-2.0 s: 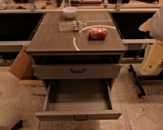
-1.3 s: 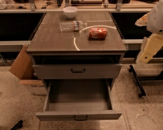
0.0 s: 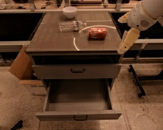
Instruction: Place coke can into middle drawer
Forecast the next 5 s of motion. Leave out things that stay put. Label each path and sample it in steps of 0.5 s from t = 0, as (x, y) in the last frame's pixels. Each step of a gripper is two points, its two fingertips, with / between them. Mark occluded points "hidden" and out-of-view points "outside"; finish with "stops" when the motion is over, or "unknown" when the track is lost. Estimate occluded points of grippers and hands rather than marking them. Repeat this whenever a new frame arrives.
robot gripper: (120, 53)/(118, 21) (115, 46)/(114, 16) (109, 42)/(110, 13) (105, 40)/(106, 12) (102, 40)/(102, 13) (99, 40)/(100, 15) (98, 41)/(98, 17) (97, 43)/(97, 20) (96, 42)/(96, 24) (96, 39)/(97, 28) (96, 37)/(97, 29)

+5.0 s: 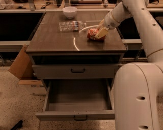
red coke can: (97, 35) (97, 30) (101, 27) (100, 31) (102, 37) (105, 43) (105, 57) (105, 61) (102, 66) (98, 77) (94, 86)
robot gripper: (96, 37)/(97, 29) (96, 33)/(97, 24) (99, 30)/(100, 20) (99, 34)/(100, 24) (101, 40)/(101, 29) (103, 47)/(104, 36) (104, 61)/(104, 49) (103, 65)/(103, 54) (101, 70)/(101, 59) (97, 80)/(97, 70) (93, 89)/(94, 79)

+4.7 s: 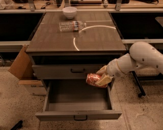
red coke can: (97, 81) (93, 88) (91, 91) (89, 92) (88, 94) (86, 95) (85, 96) (84, 96) (85, 96) (85, 97) (84, 99)
robot gripper: (96, 84)/(96, 74) (92, 92)/(92, 82) (90, 94)/(90, 85) (88, 95)/(89, 87) (86, 96)/(88, 88) (84, 98)/(87, 90) (83, 98)/(86, 91) (83, 99)/(86, 91) (83, 99)/(86, 91) (84, 100)/(89, 91) (84, 104)/(94, 88)

